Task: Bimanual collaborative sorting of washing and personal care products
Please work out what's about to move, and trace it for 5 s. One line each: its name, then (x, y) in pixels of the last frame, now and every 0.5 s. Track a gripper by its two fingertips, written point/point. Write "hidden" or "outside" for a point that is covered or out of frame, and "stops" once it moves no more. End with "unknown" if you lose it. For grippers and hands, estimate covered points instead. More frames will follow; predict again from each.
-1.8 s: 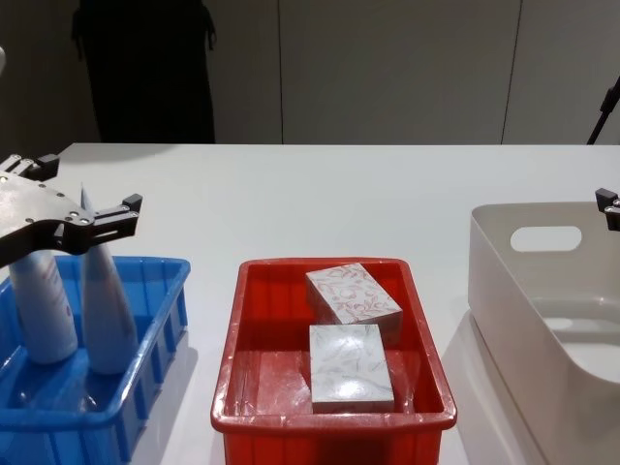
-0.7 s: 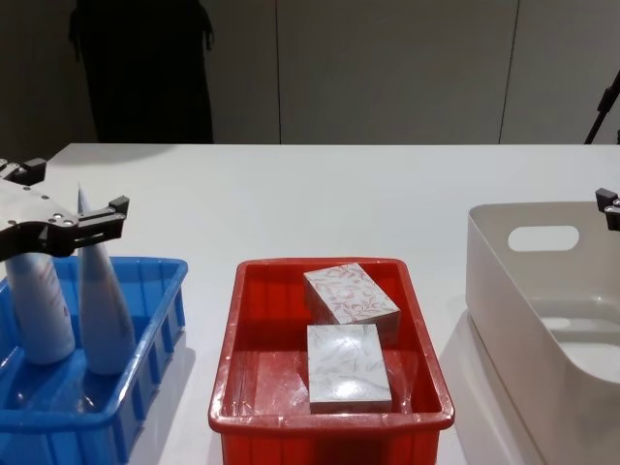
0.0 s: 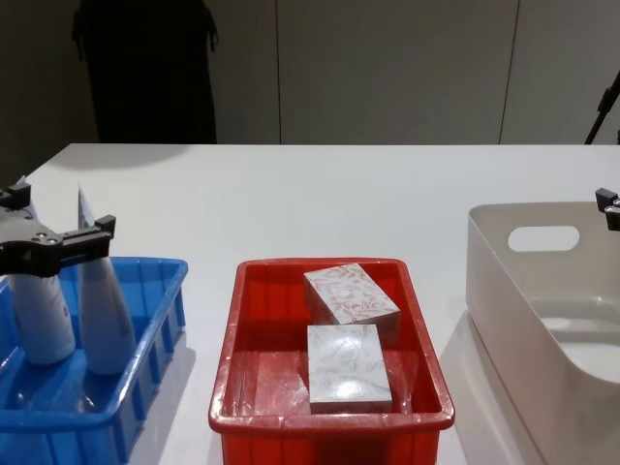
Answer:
left gripper: (22, 195)/(108, 226) (31, 204)/(116, 231) (43, 209)/(127, 233) (55, 214)/(138, 235) (64, 218)/(146, 236) (73, 222)/(154, 239) (74, 226)/(154, 242) (73, 231)/(152, 245) (72, 232)/(150, 247) (68, 232)/(145, 247) (69, 232)/(144, 247)

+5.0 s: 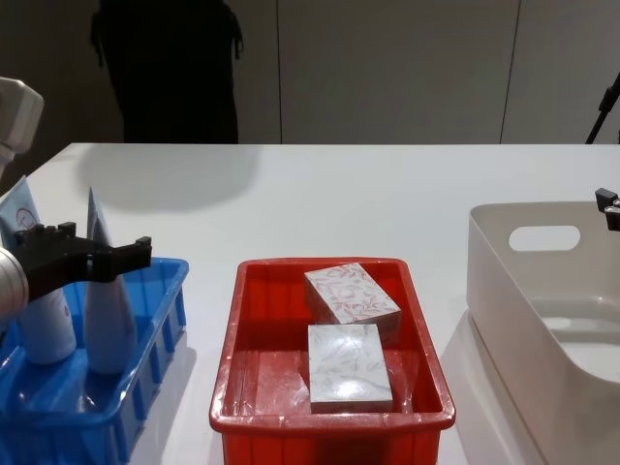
light blue and white cosmetic tube: (108, 289) (108, 287) (103, 279) (102, 275) (102, 271) (92, 254) (69, 221) (72, 196) (110, 182) (161, 178) (213, 182)
left gripper: (69, 232)/(144, 247) (84, 235)/(130, 244) (100, 238)/(119, 242) (104, 235)/(117, 239) (104, 231)/(117, 235) (93, 214)/(106, 218) (70, 181)/(83, 185) (71, 157)/(85, 161) (108, 143)/(121, 147) (161, 140)/(174, 145) (213, 142)/(227, 148)

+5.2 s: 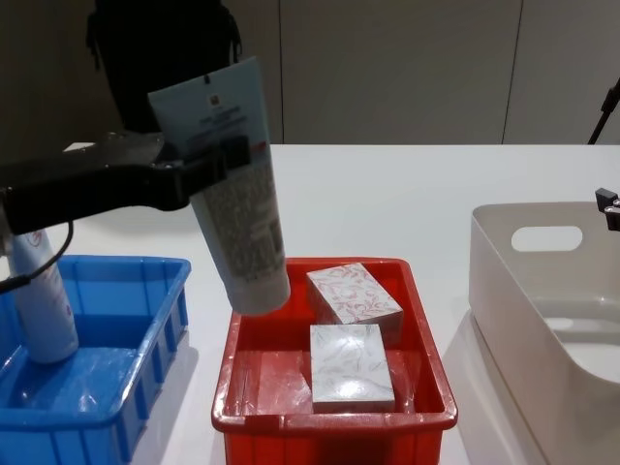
light blue and white cosmetic tube: (231, 187) (277, 186) (319, 194) (355, 204) (383, 214) (394, 216) stops
left gripper: (231, 145)/(244, 151) (279, 145)/(292, 150) (321, 151)/(335, 157) (359, 159)/(373, 166) (390, 167)/(404, 175) (402, 169)/(416, 176) stops
right gripper: (603, 199)/(618, 160) (603, 199)/(618, 160) (603, 199)/(618, 160) (603, 199)/(618, 160) (603, 199)/(618, 160) (603, 199)/(618, 160) (603, 199)/(618, 160) (609, 200)/(618, 158) (603, 211)/(618, 162) (591, 224)/(618, 168) (565, 241)/(610, 178)

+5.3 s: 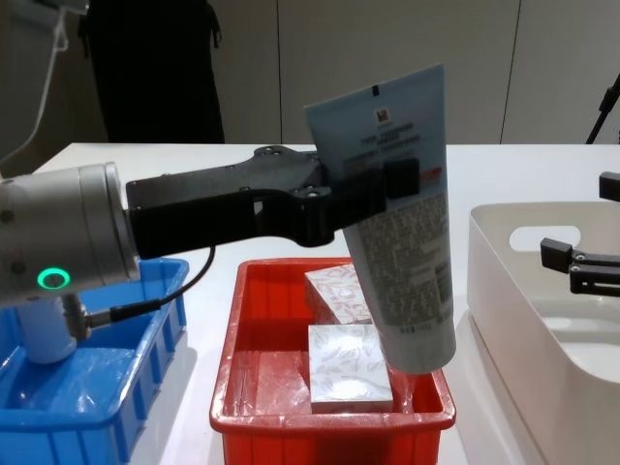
right gripper: (547, 253)/(605, 185) (534, 269)/(586, 195) (520, 285)/(566, 204) (503, 301)/(542, 214) (470, 310)/(509, 218) (439, 317)/(476, 221) (413, 320)/(448, 222) (386, 323)/(421, 223) (370, 325)/(404, 225) (360, 330)/(394, 232) (345, 327)/(381, 231)

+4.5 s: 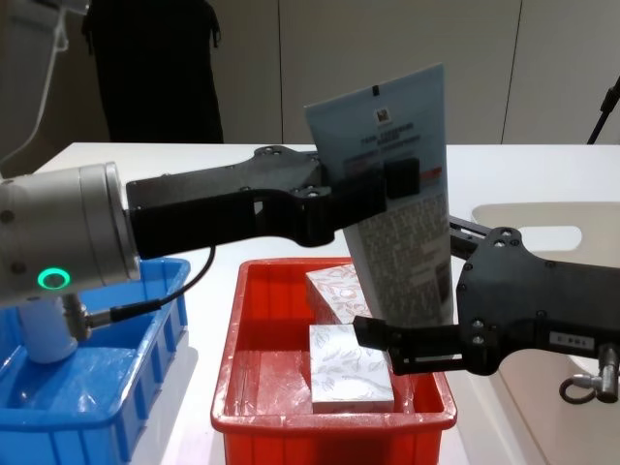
light blue and white cosmetic tube: (394, 216) (392, 216) (392, 217) (393, 218) (393, 218) (393, 218) (394, 219) (394, 220) (395, 221) (409, 215) (440, 193)
left gripper: (401, 170)/(415, 177) (401, 170)/(415, 177) (401, 170)/(415, 177) (401, 170)/(415, 177) (401, 170)/(415, 177) (401, 170)/(415, 177) (394, 165)/(422, 182) (385, 159)/(431, 188) (377, 153)/(441, 194) stops
right gripper: (360, 330)/(394, 232) (345, 327)/(381, 231) (346, 325)/(380, 233) (349, 313)/(375, 244) (351, 306)/(372, 249) (352, 304)/(371, 251) (353, 303)/(371, 252) (353, 304)/(371, 252) (353, 304)/(371, 252) (367, 298)/(386, 247) (396, 273)/(417, 225)

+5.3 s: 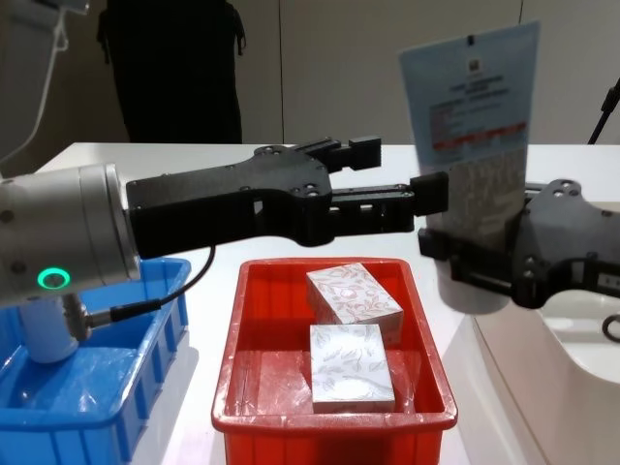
light blue and white cosmetic tube: (471, 167) (518, 128) (567, 98) (594, 93) (604, 101) (596, 118) (589, 131) (583, 140) (579, 151) (577, 165) (576, 178)
right gripper: (424, 242)/(448, 197) (466, 201)/(491, 161) (514, 169)/(541, 134) (543, 159)/(571, 128) (555, 160)/(583, 132) (552, 167)/(581, 141) (551, 176)/(580, 152) (547, 184)/(577, 162) (545, 194)/(575, 173) (544, 208)/(574, 188) (545, 221)/(575, 201)

